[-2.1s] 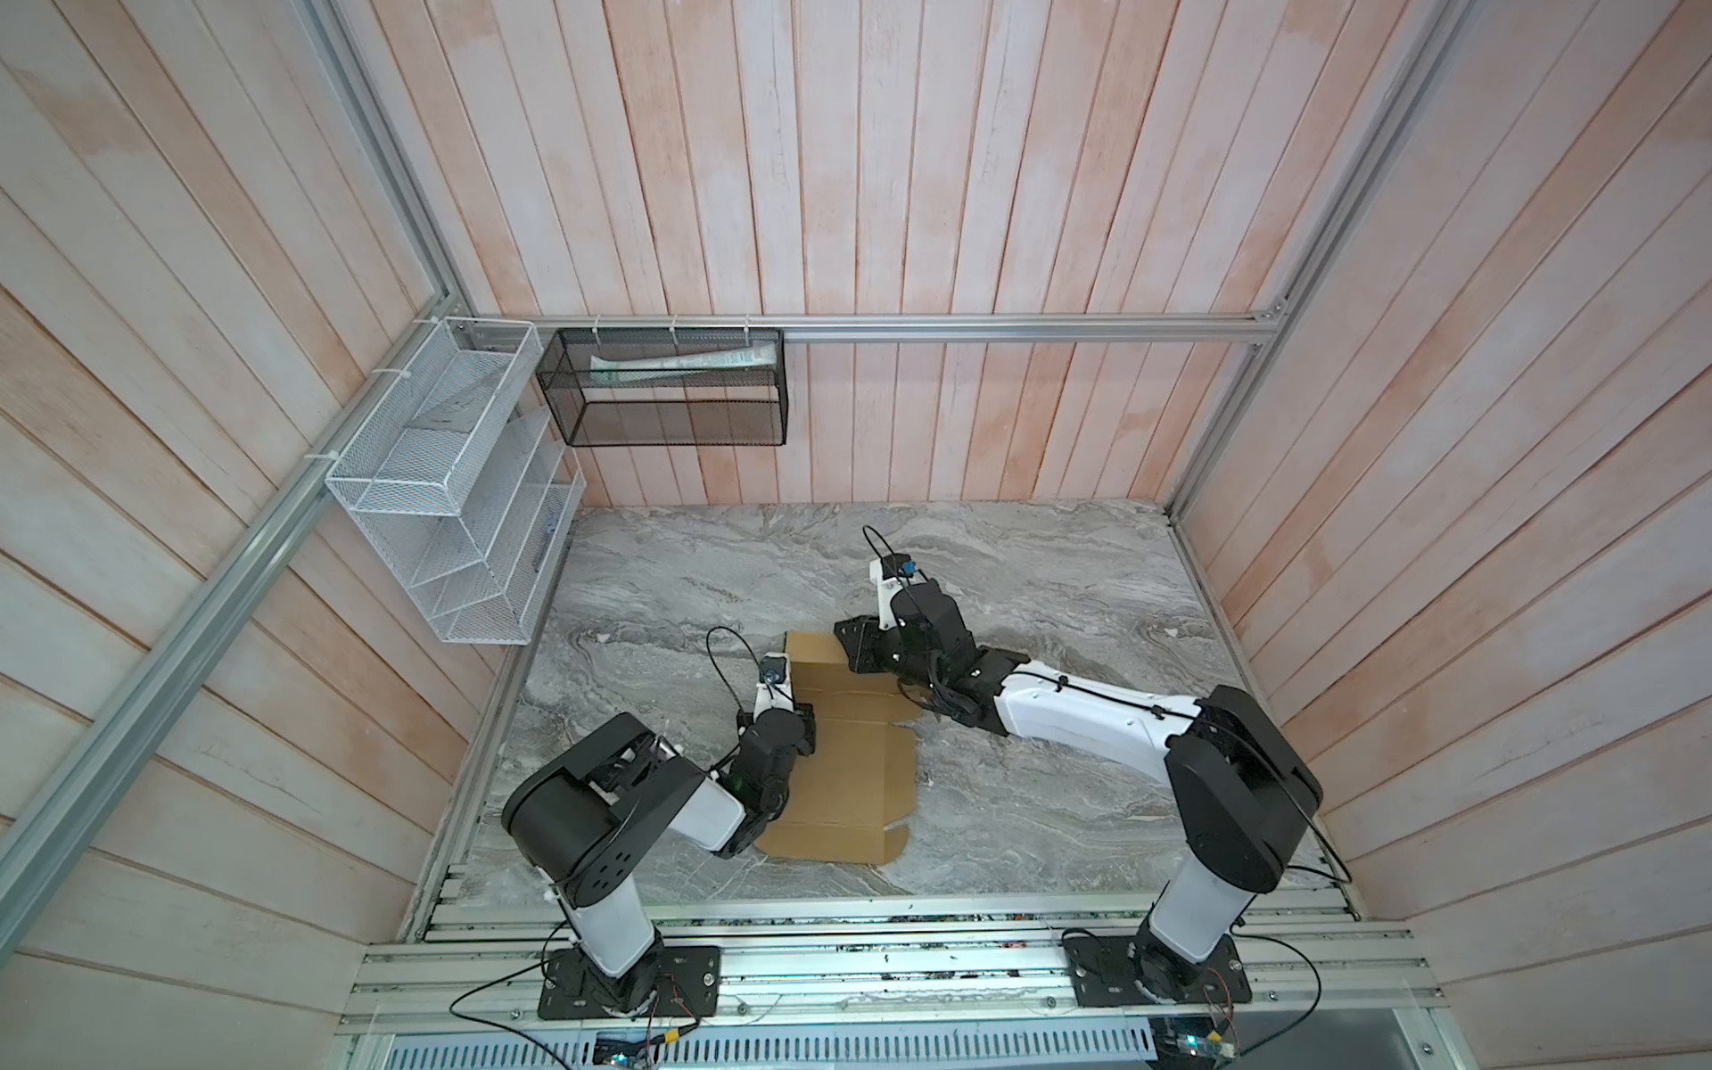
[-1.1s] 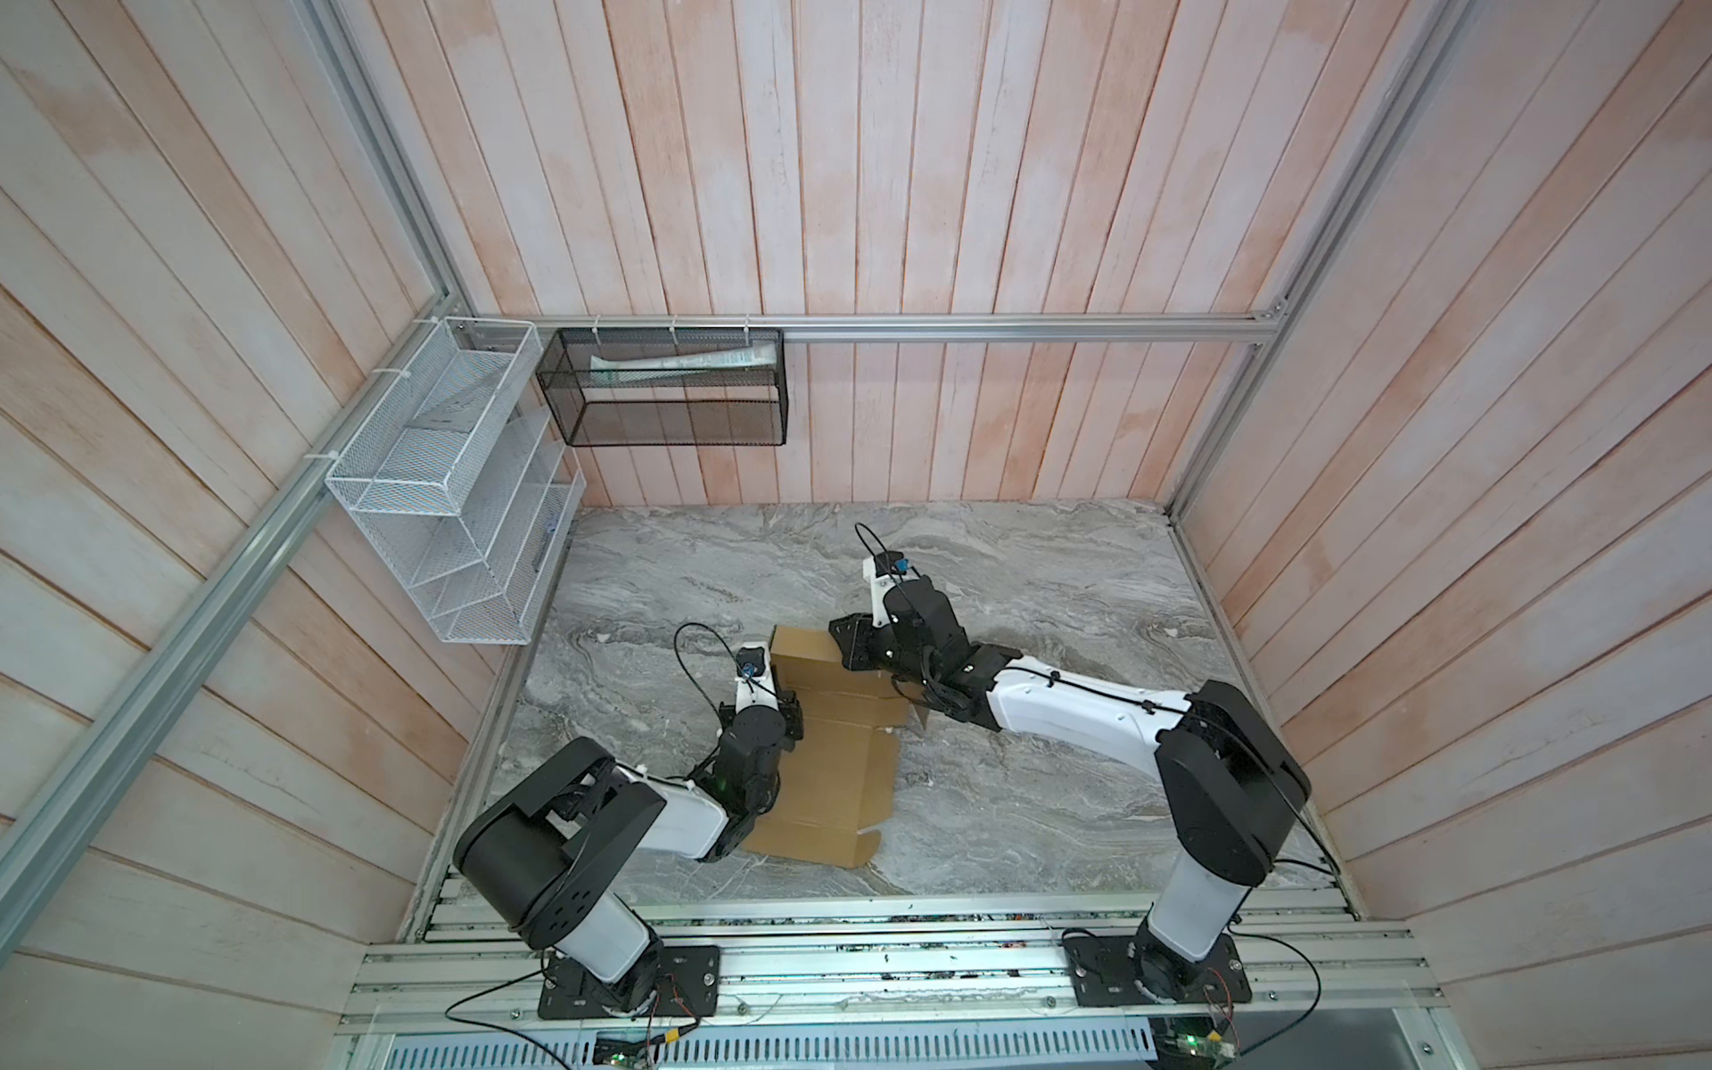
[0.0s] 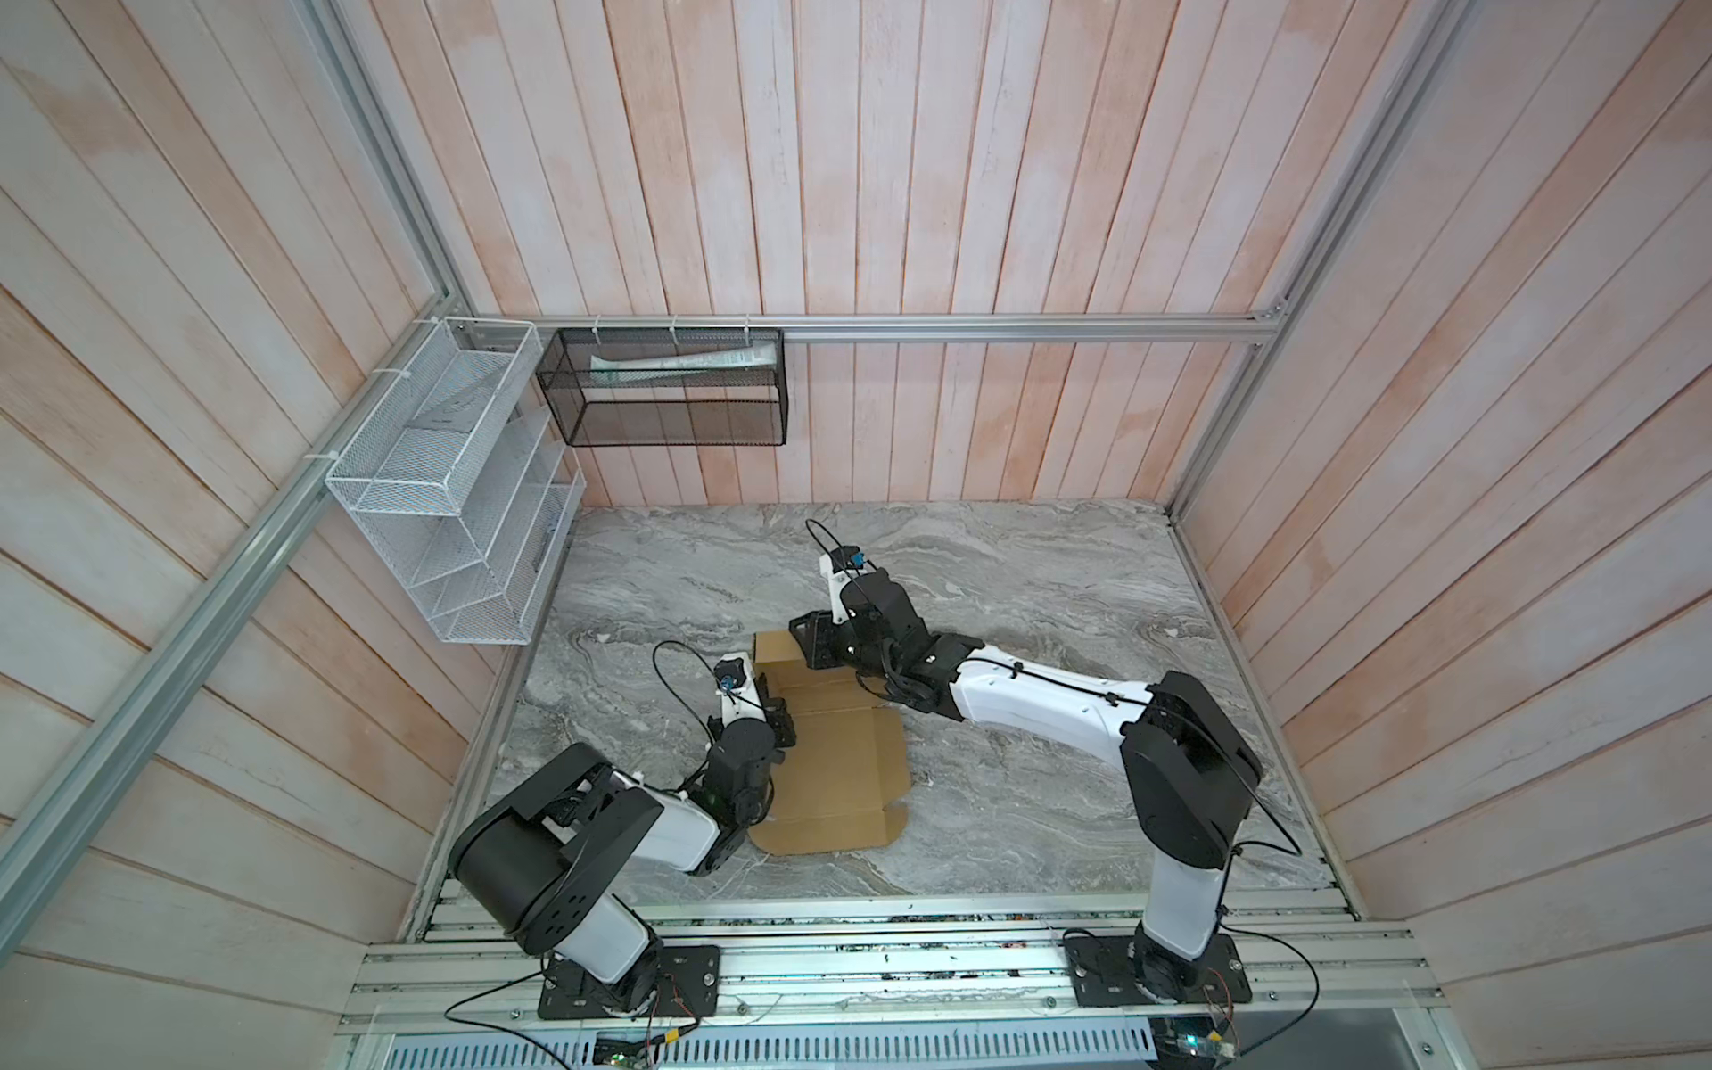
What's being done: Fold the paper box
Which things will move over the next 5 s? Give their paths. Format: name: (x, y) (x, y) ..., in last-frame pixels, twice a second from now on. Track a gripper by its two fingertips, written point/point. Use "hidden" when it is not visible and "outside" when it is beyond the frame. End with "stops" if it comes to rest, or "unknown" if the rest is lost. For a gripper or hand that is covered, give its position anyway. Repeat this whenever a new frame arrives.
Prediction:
robot's right gripper: (790, 624)/(803, 623) (788, 624)/(800, 623) (788, 624)/(800, 623) (788, 623)/(801, 622) (789, 623)/(803, 622) (794, 623)/(811, 621) (796, 624)/(813, 622) (796, 625)/(814, 623) (796, 624)/(816, 622) (834, 602)/(871, 595) (846, 647)/(884, 641)

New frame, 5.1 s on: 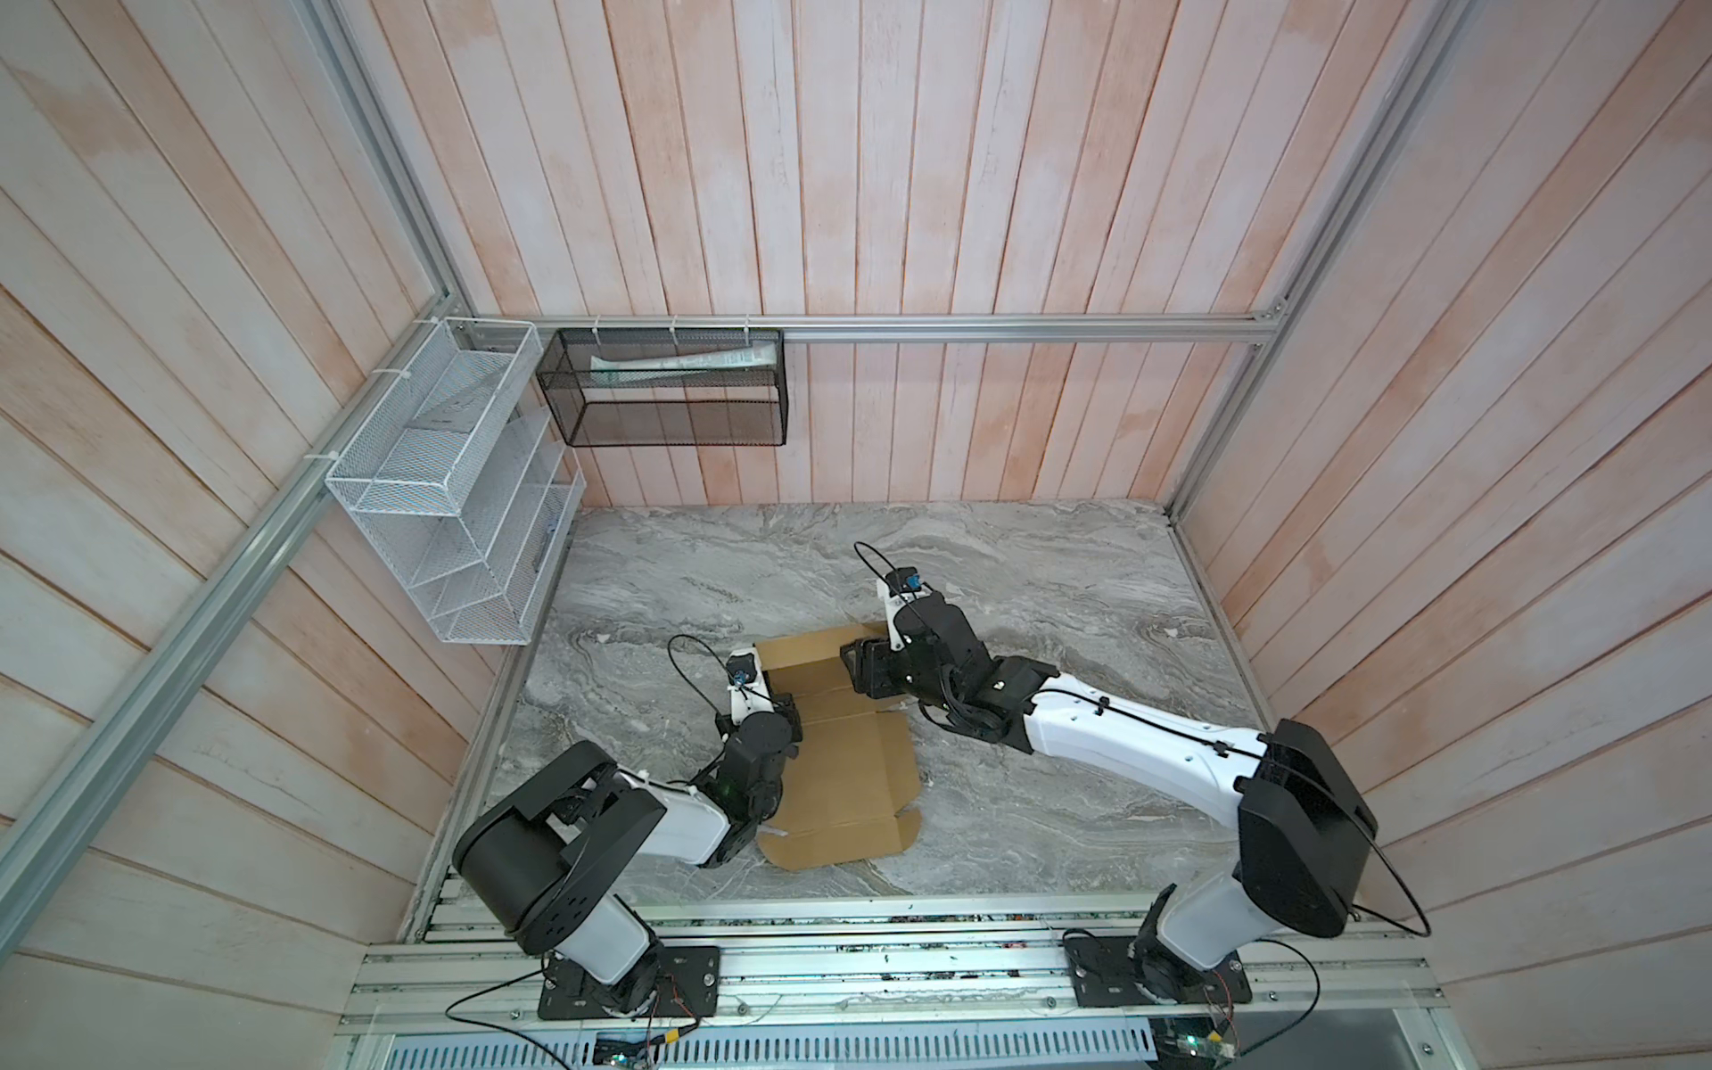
robot's right gripper: (842, 650)/(879, 644) (822, 651)/(857, 647) (844, 667)/(880, 662) (863, 695)/(900, 691) (863, 706)/(901, 702) (858, 696)/(895, 693) (831, 692)/(867, 685) (833, 693)/(869, 685) (895, 701)/(932, 687) (953, 668)/(988, 661) (912, 678)/(936, 659)

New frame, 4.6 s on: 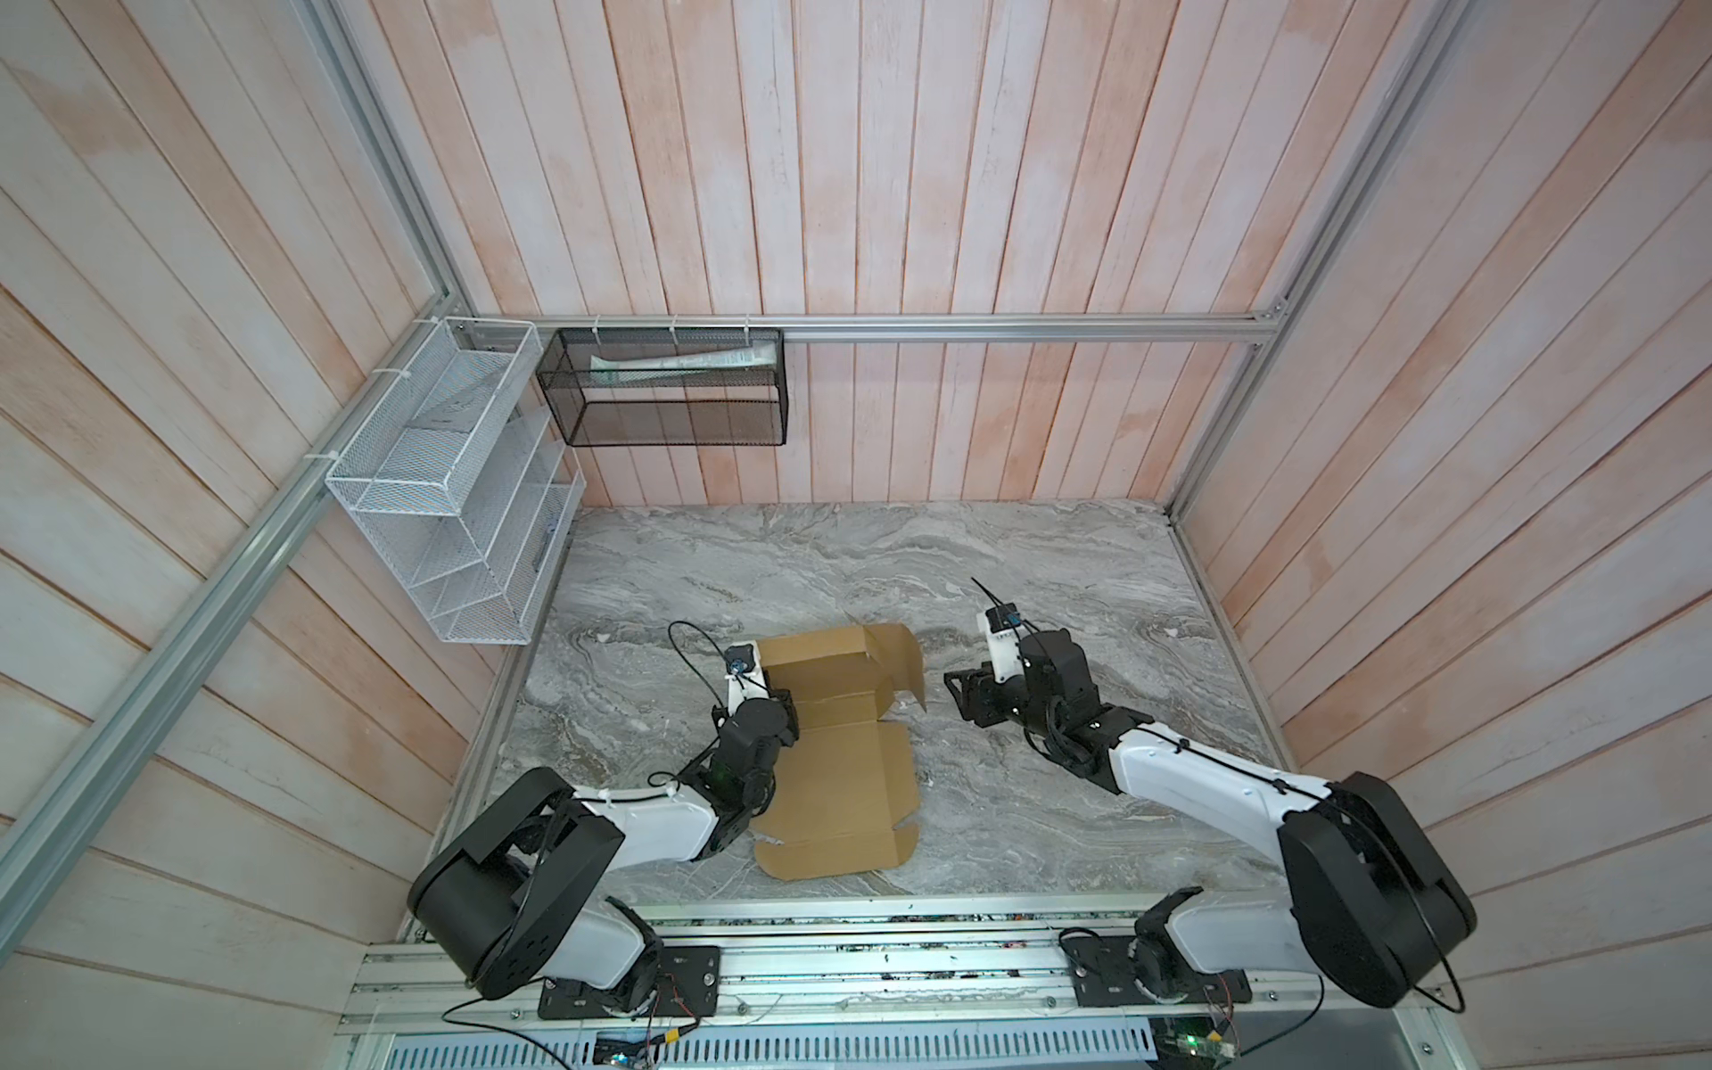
robot's right gripper: (944, 675)/(977, 665) (908, 683)/(929, 662) (896, 680)/(910, 658) (899, 684)/(913, 661) (934, 679)/(950, 657) (922, 691)/(935, 674) (908, 682)/(919, 665) (891, 678)/(900, 662) (868, 692)/(878, 677) (849, 686)/(863, 674) (849, 678)/(867, 669)

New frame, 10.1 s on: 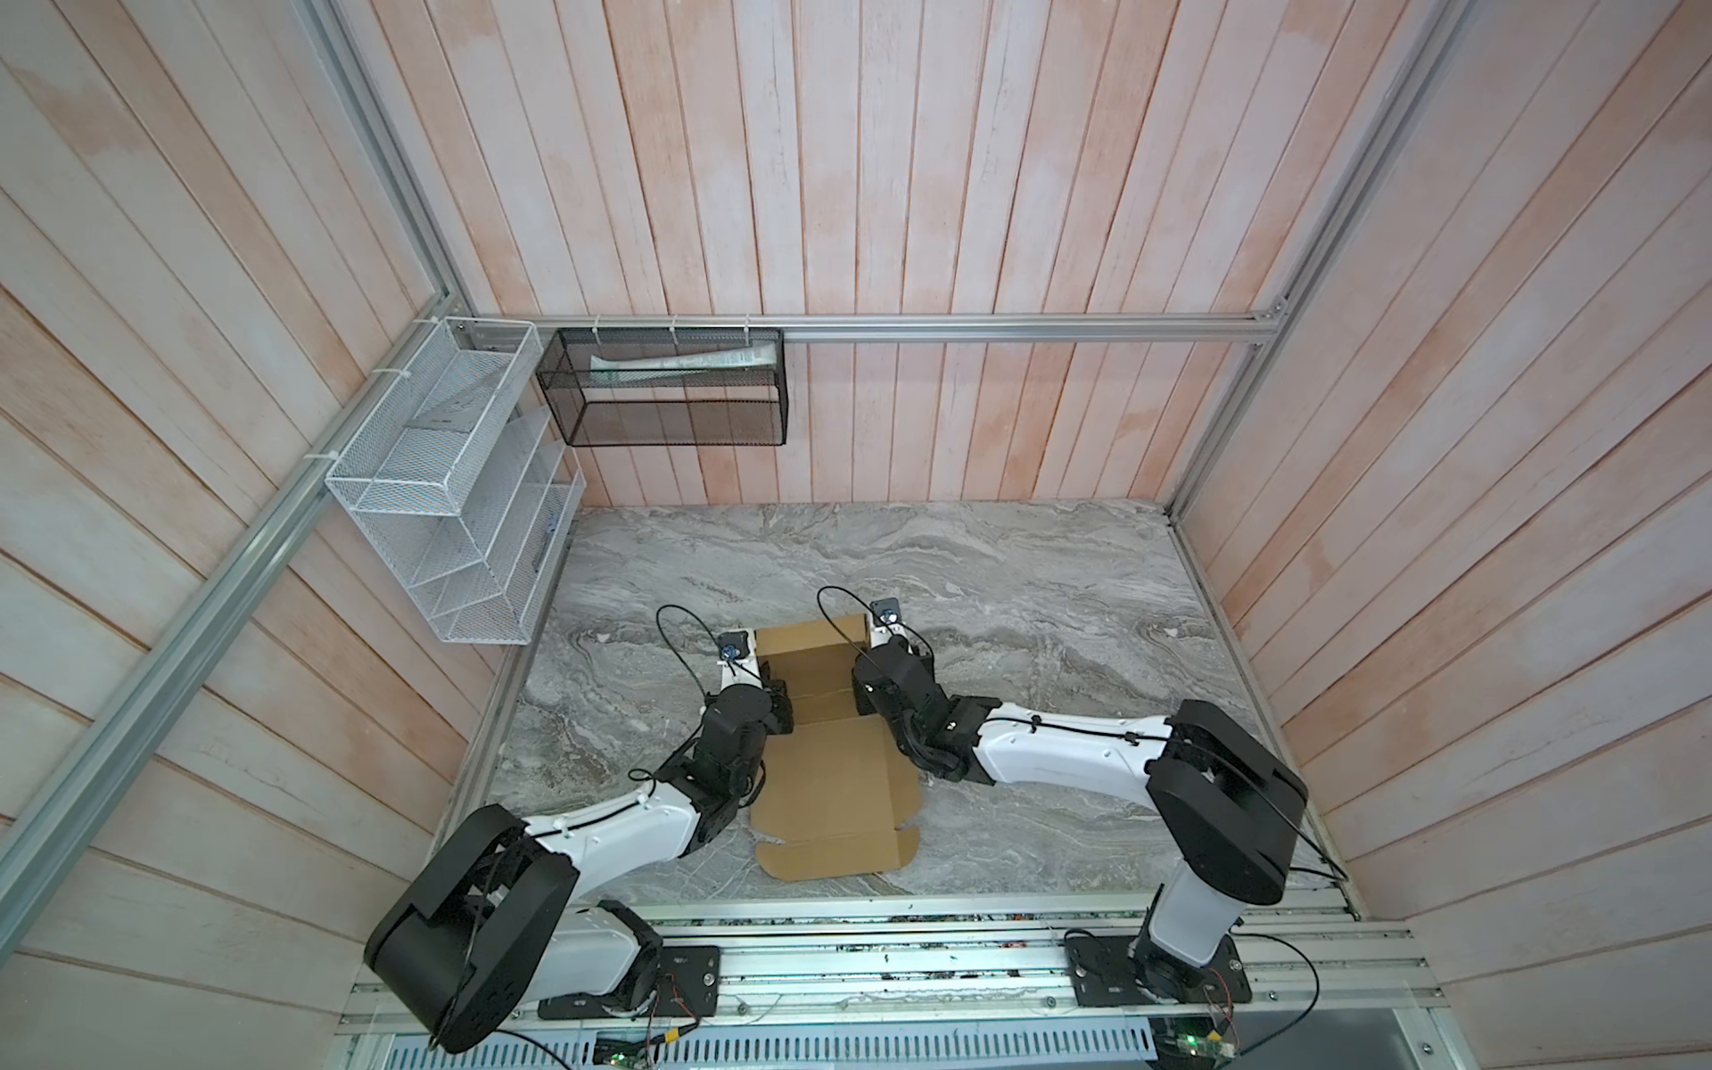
robot's right gripper: (862, 648)/(886, 643) (864, 646)/(874, 644) (862, 648)/(870, 647) (857, 664)/(871, 662) (854, 676)/(869, 674) (851, 684)/(873, 681) (849, 686)/(876, 682) (854, 689)/(880, 686) (853, 687)/(880, 683) (854, 666)/(881, 663) (854, 660)/(869, 658)

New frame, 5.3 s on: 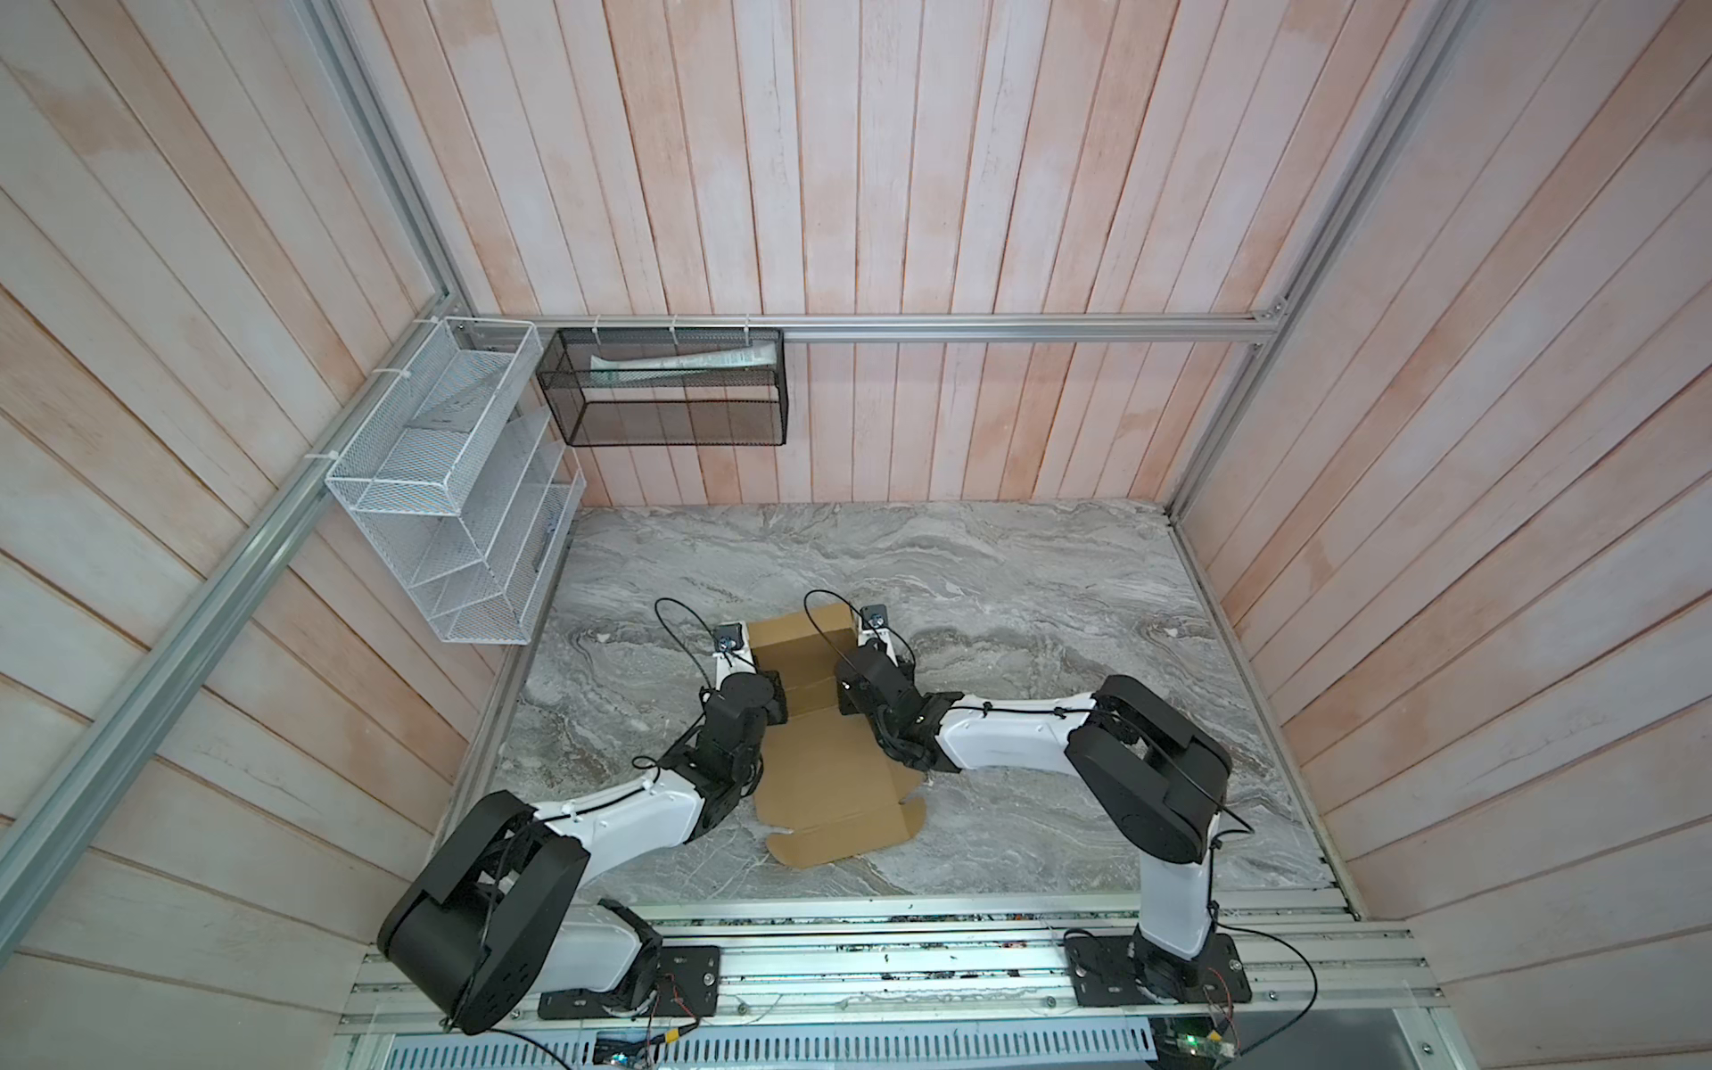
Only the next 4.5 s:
robot's left gripper: (753, 661)/(755, 661) (753, 658)/(755, 658) (758, 654)/(760, 654) (770, 642)/(772, 642) (789, 637)/(791, 637) (807, 629)/(809, 629) (811, 633)/(812, 633) stops
robot's right gripper: (855, 656)/(862, 655) (851, 661)/(872, 658) (870, 658)/(894, 654) (901, 667)/(925, 663) (930, 667)/(954, 663) (939, 675)/(962, 671) (941, 678)/(964, 674) (939, 678)/(962, 674) stops

